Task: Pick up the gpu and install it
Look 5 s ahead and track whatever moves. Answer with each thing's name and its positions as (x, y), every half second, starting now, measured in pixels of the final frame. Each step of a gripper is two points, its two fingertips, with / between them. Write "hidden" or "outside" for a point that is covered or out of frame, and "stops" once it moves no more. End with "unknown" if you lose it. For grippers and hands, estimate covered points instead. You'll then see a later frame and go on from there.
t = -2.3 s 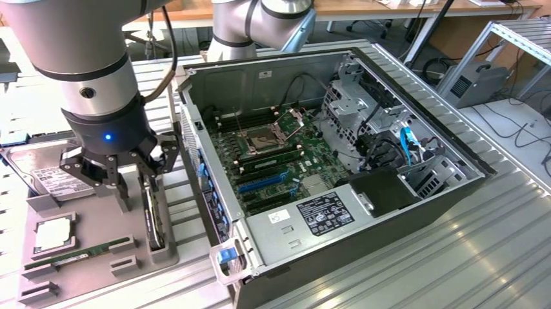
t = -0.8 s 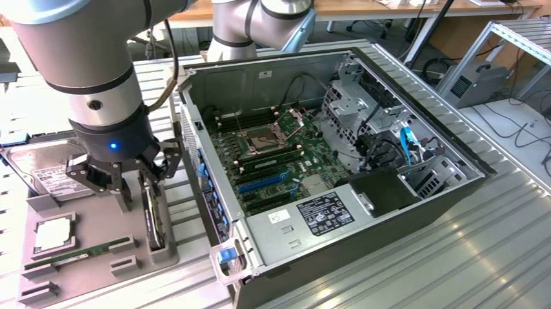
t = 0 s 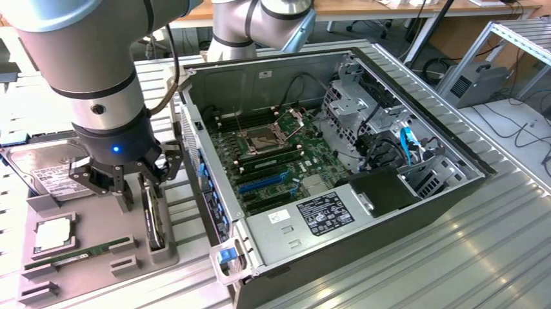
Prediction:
gripper: (160, 193)/(133, 199) (161, 193)/(135, 199) (162, 193)/(136, 199) (162, 194)/(136, 200) (163, 196)/(137, 202) (163, 196)/(137, 202) (163, 197)/(138, 203) (163, 197)/(138, 203) (156, 199)/(145, 202) stops

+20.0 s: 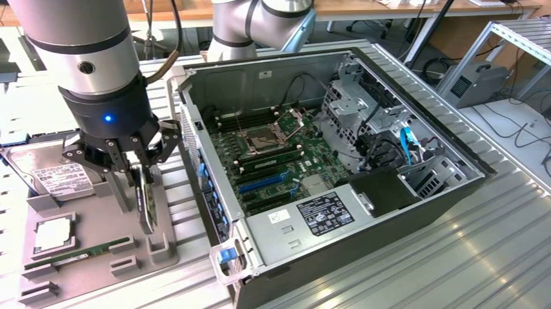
graphics card: (146, 199) (146, 199) (145, 198) (145, 196) (143, 193) stops
gripper: (149, 178)/(137, 180) (149, 177)/(136, 180) (149, 176)/(136, 179) (148, 174)/(135, 176) (147, 170)/(134, 173) (146, 168)/(133, 171) stops

